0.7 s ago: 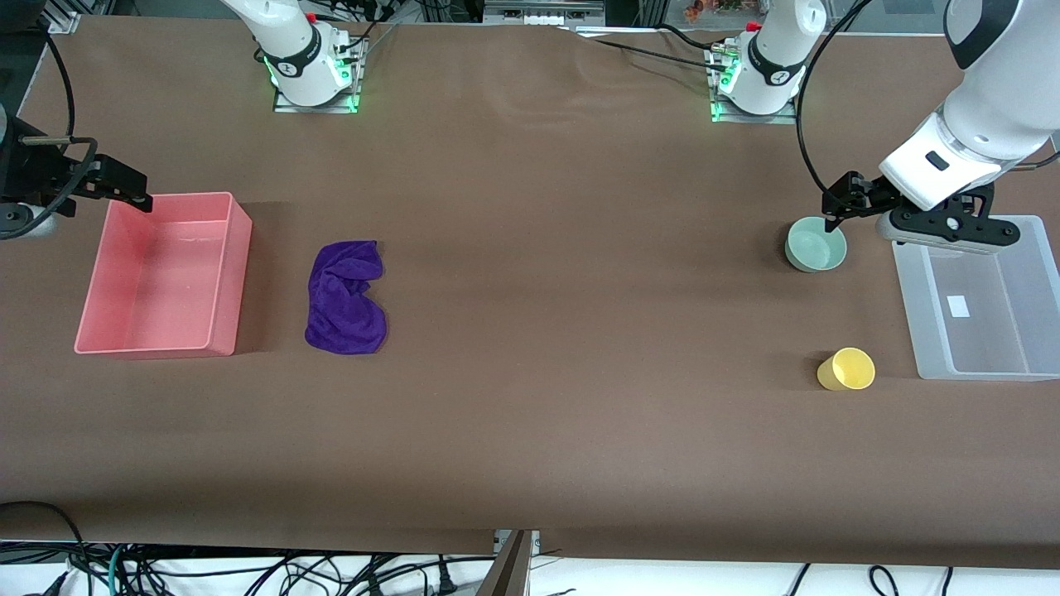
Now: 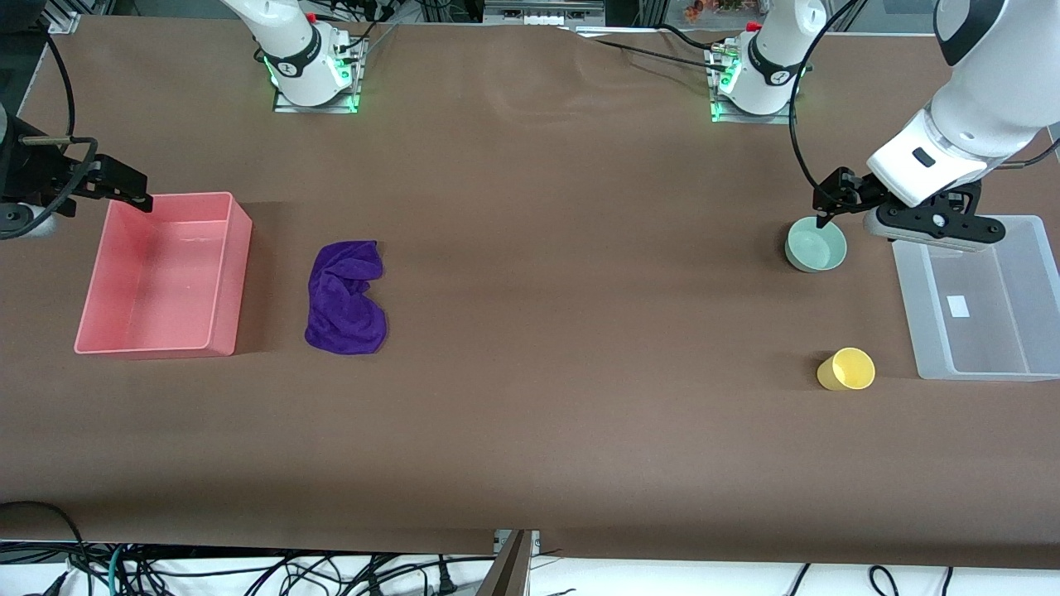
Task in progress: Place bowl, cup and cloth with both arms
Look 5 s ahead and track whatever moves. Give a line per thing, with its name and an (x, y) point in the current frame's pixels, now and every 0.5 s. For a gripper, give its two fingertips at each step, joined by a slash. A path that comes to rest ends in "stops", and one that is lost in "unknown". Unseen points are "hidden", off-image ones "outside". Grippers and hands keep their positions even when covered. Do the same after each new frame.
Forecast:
purple cloth: (346, 298) (346, 298) (346, 298) (346, 298) (346, 298) (346, 298) (342, 304) (294, 302) (188, 285) (161, 272) (176, 272)
green bowl: (815, 245) (815, 245) (815, 245) (814, 245) (813, 244) (812, 243) (847, 246) (911, 252) (983, 268) (967, 290) (967, 290)
robot's left gripper: (822, 222)/(887, 233) (823, 217)/(887, 227) (873, 248)/(932, 253) (849, 249)/(894, 262) (815, 248)/(849, 272) (822, 259)/(834, 268) (841, 267)/(843, 269) (964, 268)/(966, 269) (1013, 283)/(1015, 284) (995, 300)/(1014, 309) (967, 311)/(1019, 335)
robot's right gripper: (76, 211)/(146, 206) (75, 213)/(145, 208) (145, 256)/(207, 248) (269, 296)/(317, 285) (306, 295)/(348, 283) (319, 290)/(358, 279) (339, 291)/(347, 288) (276, 286)/(279, 285) (129, 261)/(133, 260) (132, 253)/(135, 251) (139, 259)/(157, 253)

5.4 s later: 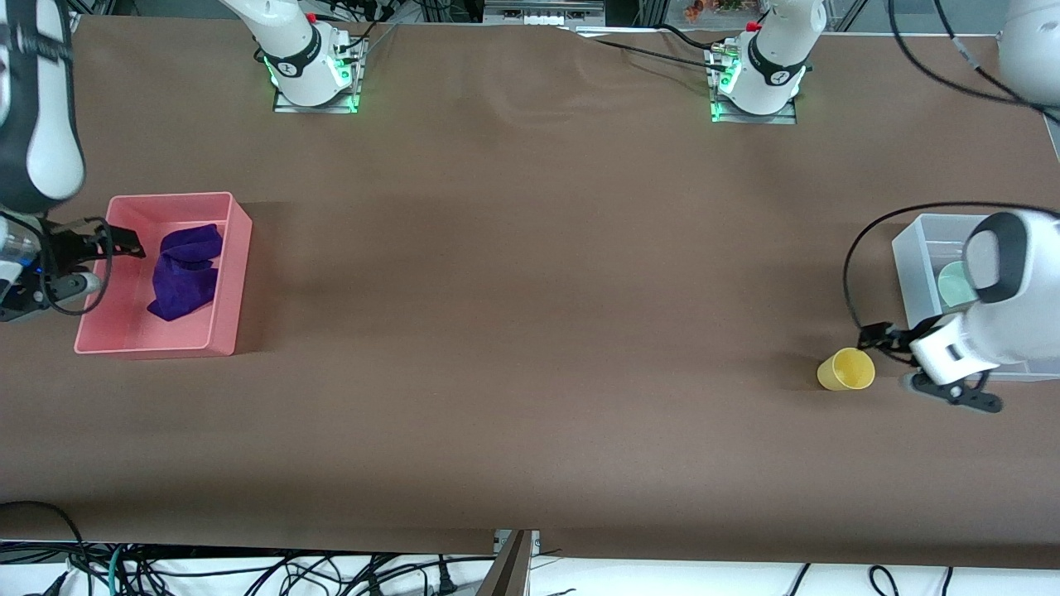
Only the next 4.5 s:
yellow cup: (846, 369) (846, 369) (847, 362) (956, 295) (966, 291) (973, 288) stops
robot's left gripper: (863, 344)/(912, 359) (846, 365)/(871, 372) (861, 368)/(863, 369) (971, 301)/(973, 302) (1001, 287)/(1003, 287) (998, 291)/(1014, 296) (984, 280)/(1037, 303) (946, 275)/(1007, 297) (926, 250)/(991, 273) (890, 209)/(956, 219)
robot's right gripper: (91, 273)/(140, 254) (95, 231)/(160, 215) (81, 221)/(151, 207) (77, 212)/(150, 202) (83, 215)/(155, 205) (102, 215)/(173, 204) (102, 217)/(173, 205) (99, 217)/(170, 206) stops

